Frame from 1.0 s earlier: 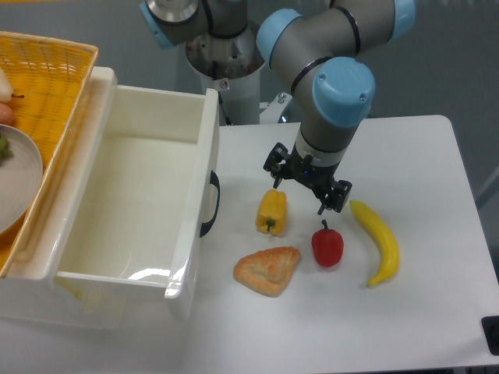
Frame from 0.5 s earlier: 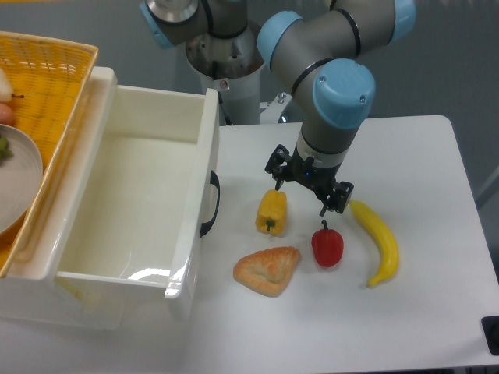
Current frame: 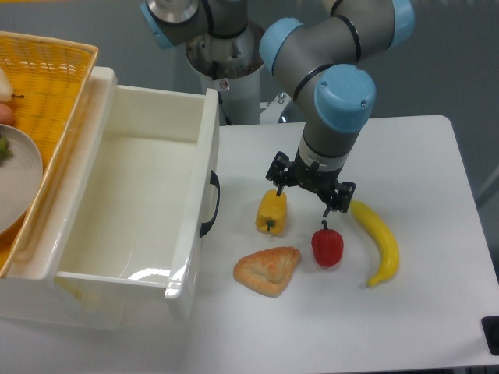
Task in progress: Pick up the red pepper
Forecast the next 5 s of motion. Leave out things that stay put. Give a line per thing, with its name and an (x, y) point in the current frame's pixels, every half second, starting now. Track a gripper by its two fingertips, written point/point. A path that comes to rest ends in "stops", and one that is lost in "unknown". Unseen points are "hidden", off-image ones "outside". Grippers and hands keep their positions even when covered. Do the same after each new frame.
gripper: (324, 211)/(281, 193) (326, 222)/(282, 210) (332, 231)/(289, 221) (339, 236)/(298, 228) (347, 243)/(306, 237) (352, 245)/(312, 241) (350, 248)/(310, 244) (349, 249)/(310, 246) (341, 250)/(314, 248) (341, 250)/(320, 249) (338, 247)/(316, 239)

